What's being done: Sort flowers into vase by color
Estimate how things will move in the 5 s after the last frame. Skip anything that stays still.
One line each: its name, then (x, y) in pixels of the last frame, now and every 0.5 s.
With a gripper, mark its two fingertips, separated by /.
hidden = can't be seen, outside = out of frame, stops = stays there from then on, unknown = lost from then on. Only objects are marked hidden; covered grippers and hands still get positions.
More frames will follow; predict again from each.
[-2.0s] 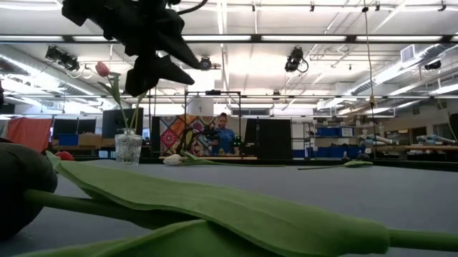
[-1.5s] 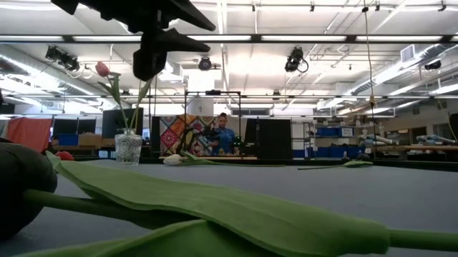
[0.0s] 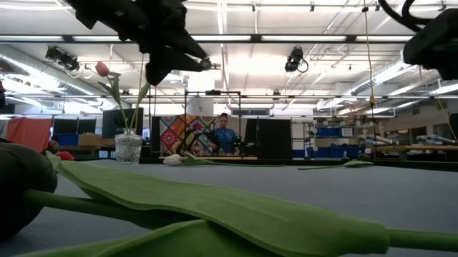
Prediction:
white tulip: hidden hidden (362, 182) (354, 180) (355, 180) (355, 181) (342, 180) (302, 164) (283, 148) (296, 151) (302, 159)
robot's left gripper: (202, 68)/(205, 55) (190, 60)/(193, 48) (191, 60)/(193, 48) (190, 59)/(192, 47) (176, 38)/(178, 25) (176, 21)/(177, 7) (178, 17)/(178, 3) (180, 22)/(181, 8) (179, 33)/(181, 19) (179, 36)/(182, 23) (177, 42)/(180, 30)
robot's right gripper: outside outside (371, 157)/(389, 160) (340, 156)/(357, 158) (340, 170)/(358, 172) (339, 179)/(352, 181) (317, 175)/(319, 175) (271, 158)/(272, 159) (249, 118)/(250, 119) (278, 145)/(279, 145) (274, 141)/(276, 142)

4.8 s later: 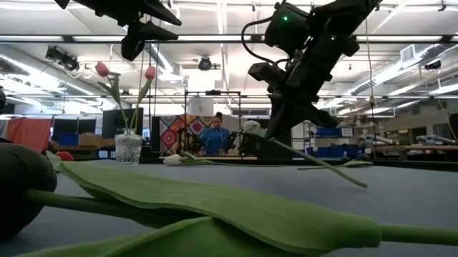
white tulip: (290, 148) (321, 176) stops
red tulip with bare stem: hidden hidden hidden hidden hidden hidden hidden hidden hidden (262, 42) (251, 41)
robot's left gripper: (178, 38)/(181, 25) (181, 39)/(184, 27) (180, 27)/(181, 12) (172, 33)/(172, 19) (164, 58)/(164, 44) (168, 61)/(170, 46) (169, 63)/(172, 48) (175, 56)/(178, 40) outside outside (258, 37)/(258, 32)
robot's right gripper: (268, 139)/(270, 140) (290, 146)/(305, 154) (359, 137)/(385, 144) outside outside outside outside outside (416, 37)/(418, 40) (282, 4)/(284, 6) (268, 3)/(270, 4)

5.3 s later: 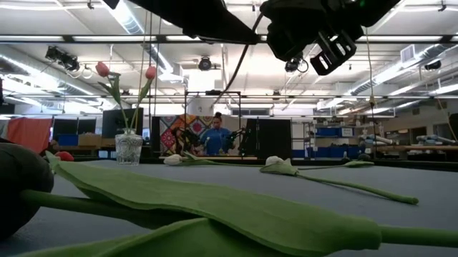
red tulip with bare stem: (248, 43) (240, 49) (202, 43) (187, 46) (175, 46) (163, 49) (152, 56) (141, 64) (134, 71) (136, 80) (134, 94)
robot's left gripper: (256, 41)/(256, 40) (251, 41)/(250, 41) (209, 27)/(209, 27) (189, 37)/(189, 36) (174, 50)/(175, 49) (165, 54)/(165, 54) (152, 58)/(152, 57) (142, 62)/(142, 62) (135, 72)/(136, 72) (137, 79)/(138, 79) (131, 83)/(141, 79)
robot's right gripper: (265, 7)/(266, 9) (246, 37)/(250, 48) (268, 24)/(270, 36) (268, 33)/(270, 45) (273, 54)/(276, 64) (281, 58)/(284, 67) (286, 58)/(289, 68) (287, 65)/(290, 74) (284, 66)/(287, 75) (281, 63)/(284, 72) (283, 70)/(287, 79)

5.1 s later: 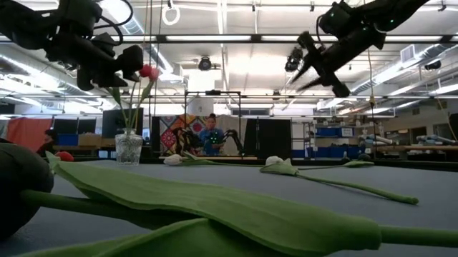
red tulip with leaves: (59, 157) (59, 157) (59, 157) (59, 157) (59, 157) (59, 157) (69, 157) (142, 119) (211, 56) (217, 45) (218, 44)
robot's left gripper: (129, 84)/(140, 80) (129, 77)/(139, 71) (94, 89)/(107, 82) (83, 100)/(100, 93) (59, 126)/(80, 123) (40, 162)/(63, 162) (56, 174)/(59, 174) (158, 122)/(159, 122) (219, 40)/(219, 39) (223, 27)/(223, 26) (223, 30)/(223, 29)
robot's right gripper: (288, 82)/(294, 90) (275, 100)/(281, 109) (267, 114)/(275, 122) (278, 101)/(286, 112) (277, 94)/(285, 106) (303, 97)/(311, 110) (310, 97)/(318, 111) (253, 63)/(257, 77) (228, 12)/(229, 35) (224, 11)/(225, 31) (209, 15)/(209, 30)

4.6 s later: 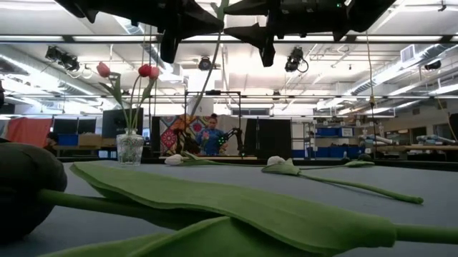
red tulip with leaves: (218, 44) (218, 44) (215, 39) (219, 37) (220, 35) (219, 32) (213, 25) (211, 26) (205, 33) (198, 39) (183, 43)
robot's left gripper: (223, 27)/(223, 26) (223, 30)/(223, 28) (223, 29)/(224, 27) (219, 42)/(224, 30) (223, 34)/(227, 18) (223, 28)/(223, 28) (215, 10)/(215, 10) (215, 15)/(215, 15) (196, 33)/(200, 23) (158, 40)/(163, 30) (134, 58)/(141, 52)
robot's right gripper: (225, 12)/(225, 31) (209, 16)/(209, 29) (212, 17)/(212, 22) (211, 15)/(211, 17) (212, 4)/(212, 5) (213, 3)/(213, 10) outside/(214, 8) (206, 11)/(207, 12) (208, 5)/(208, 5) (202, 24)/(202, 25) (180, 40)/(180, 40)

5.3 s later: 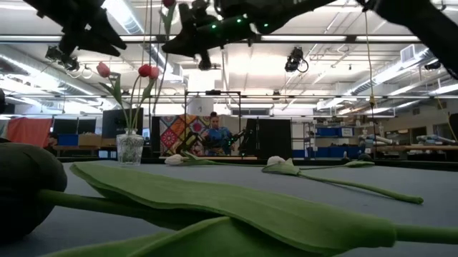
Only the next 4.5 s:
red tulip with leaves: (166, 43) (154, 50) (152, 57) (149, 48) (144, 49) (135, 56) (127, 63) (130, 71) (130, 81) (130, 89)
robot's left gripper: (120, 56)/(127, 49) (109, 60)/(115, 54) (130, 63)/(136, 57) (147, 66)/(152, 62) (153, 60)/(153, 60) (136, 73)/(136, 73) (135, 80)/(135, 80) (140, 87)/(140, 87) (136, 94)/(142, 92) (143, 100)/(150, 99)
robot's right gripper: (163, 46)/(163, 47) (150, 55)/(150, 55) (149, 60)/(149, 60) (144, 43)/(144, 43) (149, 42)/(150, 45) (177, 29)/(181, 37) (179, 32)/(183, 40) (180, 35)/(183, 43) (181, 39)/(184, 47) (182, 42)/(186, 51)

